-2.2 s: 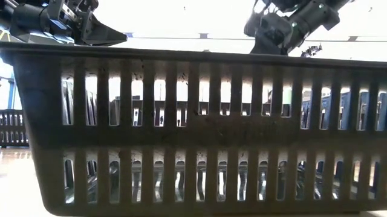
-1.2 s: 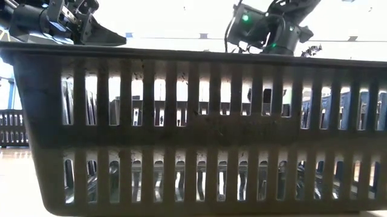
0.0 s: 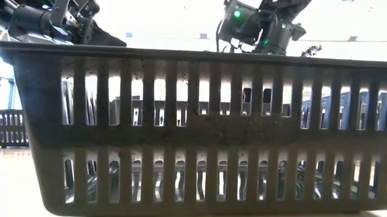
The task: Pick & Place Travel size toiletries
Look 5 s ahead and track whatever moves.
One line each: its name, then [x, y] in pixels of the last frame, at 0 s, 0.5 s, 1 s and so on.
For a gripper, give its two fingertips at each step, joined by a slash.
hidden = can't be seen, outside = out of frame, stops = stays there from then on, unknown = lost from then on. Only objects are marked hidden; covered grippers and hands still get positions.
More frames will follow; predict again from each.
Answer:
right gripper: [243, 125]/[261, 127] [238, 140]/[256, 141] [238, 140]/[256, 141] [238, 140]/[256, 141] [237, 140]/[255, 141] [237, 140]/[254, 141] [238, 140]/[253, 141] [239, 140]/[252, 141] [241, 140]/[250, 141] [242, 137]/[251, 138] [247, 126]/[256, 127]

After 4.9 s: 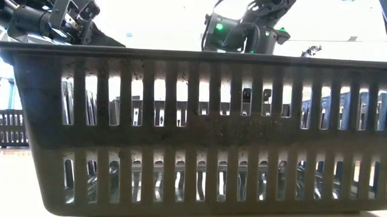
right gripper: [243, 134]/[252, 135] [264, 94]/[271, 95] [291, 86]/[298, 86] [317, 102]/[324, 102] [323, 104]/[330, 104] [333, 115]/[340, 115] [334, 115]/[342, 115] [334, 114]/[343, 114] [335, 115]/[345, 115] [338, 123]/[350, 123] [341, 132]/[354, 132]

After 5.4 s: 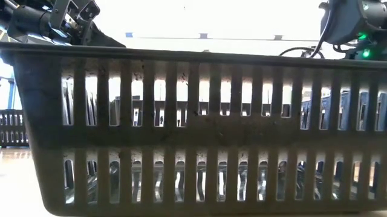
right gripper: [343, 139]/[358, 139] [340, 140]/[355, 140] [331, 101]/[342, 102] [275, 68]/[280, 70] [242, 45]/[244, 49] [230, 57]/[232, 60] [215, 46]/[218, 49] [209, 71]/[213, 74] [203, 96]/[207, 99] [202, 99]/[216, 100] [207, 115]/[225, 117]

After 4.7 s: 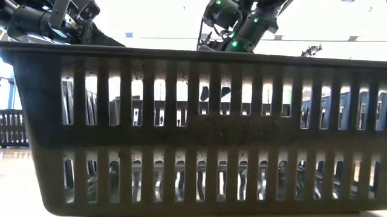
dark blue toiletry packet: hidden hidden hidden hidden hidden hidden hidden [195, 54] [193, 40] [187, 28] [184, 16]
left gripper: [125, 46]/[125, 49] [123, 49]/[123, 52] [123, 50]/[123, 53] [122, 50]/[122, 53] [122, 51]/[122, 54] [121, 51]/[121, 54] [121, 51]/[121, 54] [131, 34]/[132, 38] [145, 36]/[137, 55] [162, 51]/[151, 69] [182, 46]/[179, 59]
right gripper: [201, 100]/[219, 100] [209, 123]/[227, 125] [209, 135]/[226, 137] [209, 145]/[223, 146] [211, 145]/[218, 146] [211, 143]/[215, 144] [204, 115]/[209, 116] [178, 45]/[180, 48] [177, 27]/[178, 30] [171, 11]/[173, 14] [169, 1]/[171, 4]

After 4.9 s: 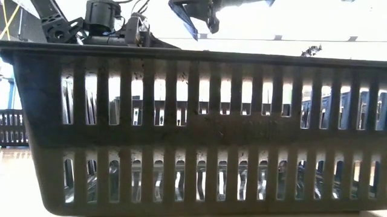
dark blue toiletry packet: [184, 19] [183, 5] hidden hidden hidden hidden hidden hidden hidden hidden hidden
left gripper: [181, 49]/[177, 64] [183, 31]/[187, 40] [183, 2]/[190, 15] [183, 0]/[193, 4] [189, 0]/[205, 0] [191, 0]/[209, 0] [192, 0]/[210, 0] [192, 0]/[212, 0] [193, 0]/[211, 0] [197, 0]/[209, 0] [202, 0]/[207, 0]

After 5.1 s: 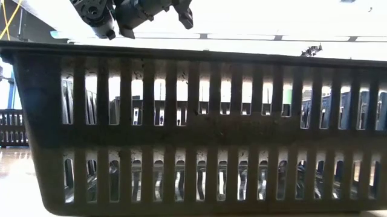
left gripper: [203, 0]/[207, 0] [203, 0]/[206, 0] [203, 0]/[206, 0] [203, 0]/[205, 0] [202, 0]/[205, 0] [201, 0]/[203, 0] [196, 0]/[199, 0] [192, 0]/[195, 0] [188, 0]/[190, 0] [164, 0]/[166, 2] [146, 4]/[147, 7]

